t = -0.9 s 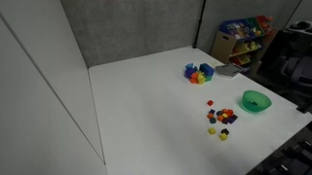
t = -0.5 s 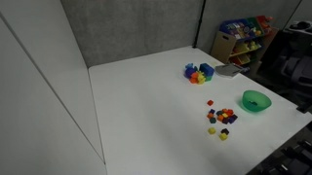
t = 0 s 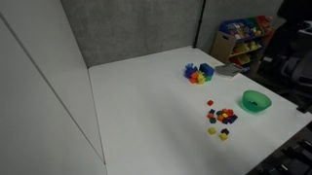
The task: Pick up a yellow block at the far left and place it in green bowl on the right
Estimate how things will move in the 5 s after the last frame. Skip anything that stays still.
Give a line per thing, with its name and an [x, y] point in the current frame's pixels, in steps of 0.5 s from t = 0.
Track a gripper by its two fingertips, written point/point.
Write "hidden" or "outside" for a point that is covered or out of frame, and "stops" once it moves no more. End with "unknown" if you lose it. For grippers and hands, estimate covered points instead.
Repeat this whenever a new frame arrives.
small yellow block: [212, 131] [212, 131] [212, 131] [212, 131] [212, 131] [212, 131] [212, 131] [212, 131] [210, 126] [224, 116] [245, 104]
gripper: [277, 55]/[266, 67] [248, 72]/[237, 82] [236, 90]/[225, 98] [231, 102]/[219, 109] [229, 105]/[217, 112] [223, 115]/[213, 122] [221, 123]/[211, 130] [218, 127]/[210, 134] [213, 129]/[210, 132] [220, 115]/[216, 118] [246, 103]/[242, 105]

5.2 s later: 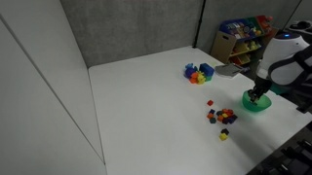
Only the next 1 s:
gripper: [256, 100]/[252, 101] [272, 96]/[263, 98] [268, 94]/[255, 100]

